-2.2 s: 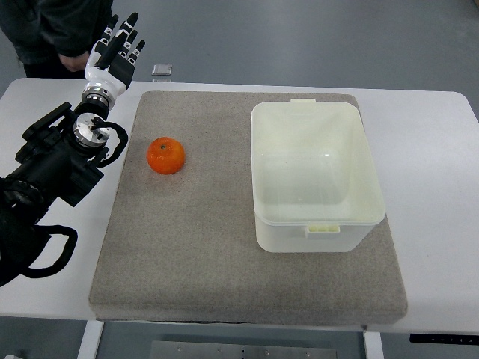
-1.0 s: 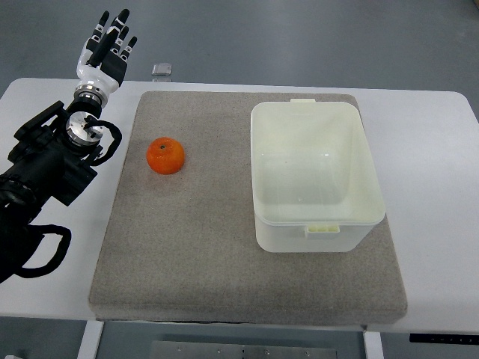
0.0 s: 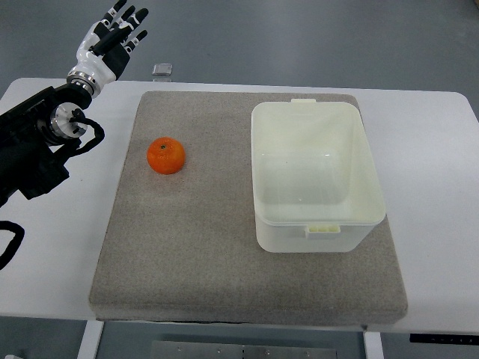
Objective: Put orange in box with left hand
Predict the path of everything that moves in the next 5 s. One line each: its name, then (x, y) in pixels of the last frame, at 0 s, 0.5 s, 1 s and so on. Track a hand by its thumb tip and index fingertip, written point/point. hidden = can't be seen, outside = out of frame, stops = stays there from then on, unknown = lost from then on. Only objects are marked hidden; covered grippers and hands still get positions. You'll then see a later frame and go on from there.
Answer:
orange: (165, 156) (165, 156) (165, 156) (165, 156) (165, 156) (164, 157) (162, 159) (162, 159) (156, 164) (155, 161) (157, 152)
black and white robot hand: (146, 10)/(124, 1) (186, 53)/(176, 11) (181, 126)/(207, 73) (167, 149)/(212, 108) (150, 162)/(198, 130) (139, 172)/(189, 144) (135, 178)/(184, 151) (136, 180)/(186, 152) (141, 183)/(179, 163) (144, 179)/(178, 161) (148, 171)/(180, 151)

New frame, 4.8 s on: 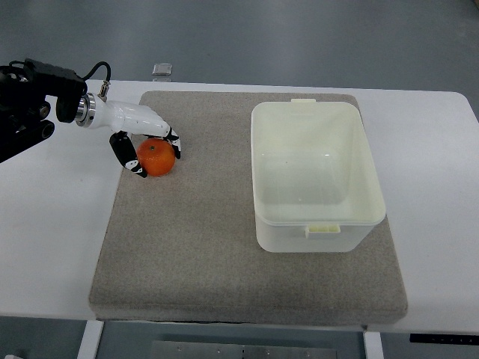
orange: (156, 157) (162, 132) (183, 99) (224, 78) (283, 106) (304, 136) (311, 157) (310, 166) (312, 166) (311, 187) (319, 204)
black and white robot hand: (145, 176)/(179, 157) (153, 152)/(185, 131) (174, 121)/(208, 99) (213, 103)/(252, 78) (268, 129)/(312, 109) (287, 158)/(332, 142) (294, 178)/(338, 163) (293, 186)/(337, 172) (296, 187)/(339, 171) (293, 190)/(357, 162) (289, 191)/(362, 158)

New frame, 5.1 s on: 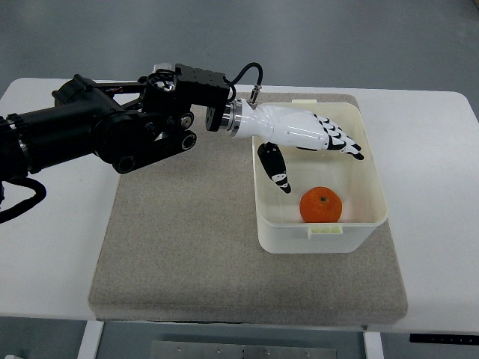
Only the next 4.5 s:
black and white robot hand: (289, 191)/(362, 158) (289, 144)/(356, 94) (247, 103)/(296, 45) (200, 96)/(229, 35) (175, 79)/(181, 24) (154, 58)/(138, 11) (142, 48)/(110, 13) (153, 63)/(126, 45) (155, 48)/(128, 32) (156, 36)/(130, 21)

